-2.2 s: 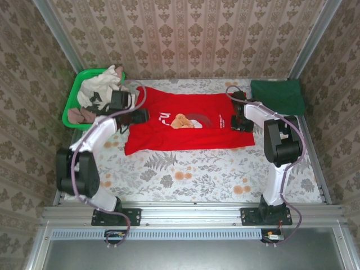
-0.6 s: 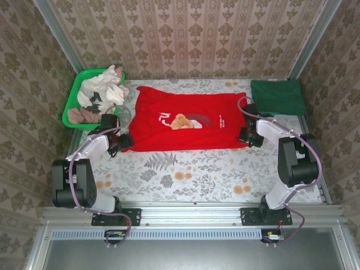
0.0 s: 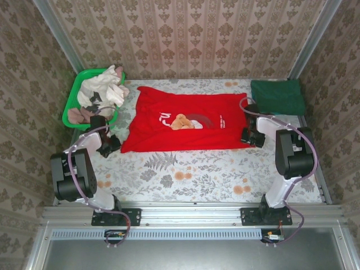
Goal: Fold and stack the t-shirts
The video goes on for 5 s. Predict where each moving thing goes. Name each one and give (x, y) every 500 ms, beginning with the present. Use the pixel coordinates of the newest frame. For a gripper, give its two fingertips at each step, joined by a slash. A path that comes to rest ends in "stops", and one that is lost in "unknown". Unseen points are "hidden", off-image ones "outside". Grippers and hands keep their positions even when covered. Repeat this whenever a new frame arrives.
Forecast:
red t-shirt with teddy bear print: (189, 121) (189, 125) (190, 128) (191, 144) stops
robot's left gripper: (114, 149)/(116, 148) (140, 128)/(146, 126) (135, 149)/(141, 147) (136, 173)/(143, 170) (127, 138)/(138, 133) (135, 106)/(143, 102) (136, 107)/(141, 104) (136, 111)/(142, 107) (139, 108)/(139, 107) (137, 101)/(137, 101) (134, 97)/(134, 97)
robot's right gripper: (247, 142)/(256, 145) (232, 131)/(242, 133) (234, 146)/(244, 148) (238, 162)/(249, 165) (240, 135)/(251, 138) (242, 114)/(252, 116) (244, 115)/(252, 117) (242, 111)/(251, 114) (243, 111)/(251, 113) (246, 113)/(247, 113) (252, 112)/(252, 112)

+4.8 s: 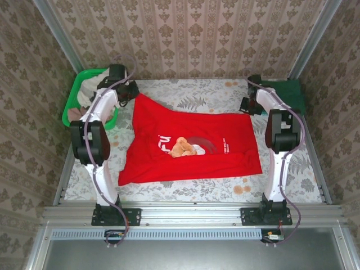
red t-shirt with teddy bear print: (190, 145) (191, 148) (191, 150) (191, 155) stops
robot's left gripper: (135, 94)/(135, 94) (131, 115)/(132, 115) (124, 118)/(124, 118) (125, 147)/(125, 147) (127, 156)/(127, 156) (130, 158)/(130, 158) (130, 152)/(130, 152) (133, 148)/(133, 148) (132, 145)/(132, 145) stops
robot's right gripper: (248, 113)/(248, 113) (253, 119)/(253, 119) (250, 114)/(250, 114) (252, 138)/(252, 138) (254, 141)/(254, 142) (245, 137)/(251, 139) (241, 145)/(248, 147) (178, 155)/(187, 146) (151, 165)/(157, 156) (151, 160)/(156, 152) (154, 155)/(155, 153)

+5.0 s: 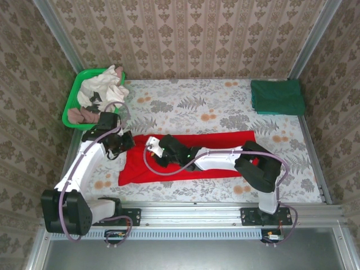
red t-shirt with teddy bear print: (191, 157) (191, 157) (191, 157) (191, 157) (191, 152) (190, 149) (192, 151) (194, 147) stops
robot's left gripper: (132, 145)/(132, 145) (130, 155)/(130, 155) (125, 158)/(130, 155) (139, 146)/(144, 144) (149, 130)/(153, 129) (154, 105)/(169, 101) (159, 124)/(171, 121) (179, 99)/(189, 97) (180, 103)/(194, 102) (167, 106)/(182, 105) (166, 109)/(181, 108)
robot's right gripper: (153, 154)/(154, 152) (160, 165)/(160, 164) (163, 176)/(166, 170) (173, 158)/(180, 150) (205, 150)/(218, 148) (211, 145)/(226, 144) (211, 152)/(227, 151) (205, 165)/(220, 163) (201, 185)/(210, 180) (199, 193)/(201, 192) (195, 193)/(200, 189)

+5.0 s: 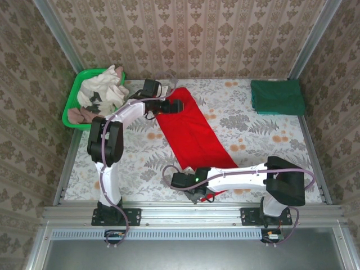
robot's left gripper: (166, 109)/(181, 108) (163, 109)/(178, 107) (162, 109)/(177, 107) (163, 109)/(177, 107) (163, 109)/(177, 107) (162, 111)/(177, 109) (160, 107)/(175, 105) (171, 125)/(185, 124) (182, 106)/(196, 105) (181, 111)/(195, 112) (157, 147)/(171, 147)
robot's right gripper: (195, 193)/(200, 190) (200, 193)/(203, 191) (197, 192)/(197, 192) (193, 193)/(198, 188) (209, 188)/(215, 184) (218, 185)/(218, 185) (219, 181)/(228, 176) (217, 164)/(227, 162) (206, 169)/(219, 169) (206, 167)/(220, 167) (214, 184)/(225, 184)

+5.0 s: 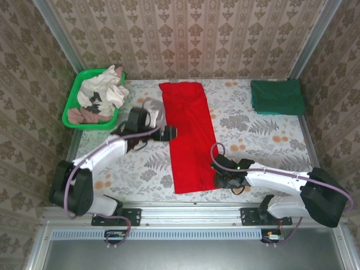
red t-shirt with teddy bear print: (192, 138) (192, 138) (192, 138) (192, 138) (192, 138) (192, 138) (191, 137) (190, 133) (189, 129) (188, 123) (188, 119)
robot's left gripper: (160, 131)/(175, 132) (159, 174)/(173, 174) (168, 182)/(177, 182) (170, 183)/(177, 183) (171, 186)/(180, 186) (173, 188)/(181, 188) (177, 189)/(186, 189) (181, 189)/(181, 189) (175, 178)/(175, 178) (164, 148)/(164, 148) (170, 127)/(170, 127)
robot's right gripper: (218, 182)/(229, 182) (212, 180)/(223, 180) (223, 184)/(234, 184) (226, 183)/(233, 184) (223, 182)/(229, 182) (221, 179)/(229, 180) (221, 179)/(228, 180) (224, 179)/(225, 179) (219, 173)/(219, 173) (213, 141)/(214, 141) (206, 123)/(206, 123)

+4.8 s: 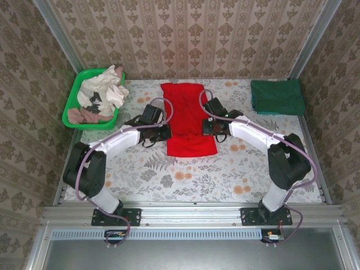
robot's left gripper: (169, 135)/(169, 135) (168, 123)/(169, 123) (163, 125)/(169, 123) (166, 130)/(173, 129) (171, 124)/(177, 124) (163, 124)/(169, 123) (173, 138)/(180, 138) (171, 144)/(176, 144) (165, 145)/(172, 144) (166, 129)/(172, 128) (160, 129)/(167, 128)
robot's right gripper: (208, 129)/(208, 129) (206, 117)/(206, 117) (208, 114)/(214, 114) (198, 132)/(200, 132) (198, 119)/(200, 119) (201, 112)/(203, 111) (189, 118)/(192, 118) (189, 120)/(195, 120) (203, 124)/(210, 125) (204, 124)/(205, 124) (204, 120)/(210, 121)

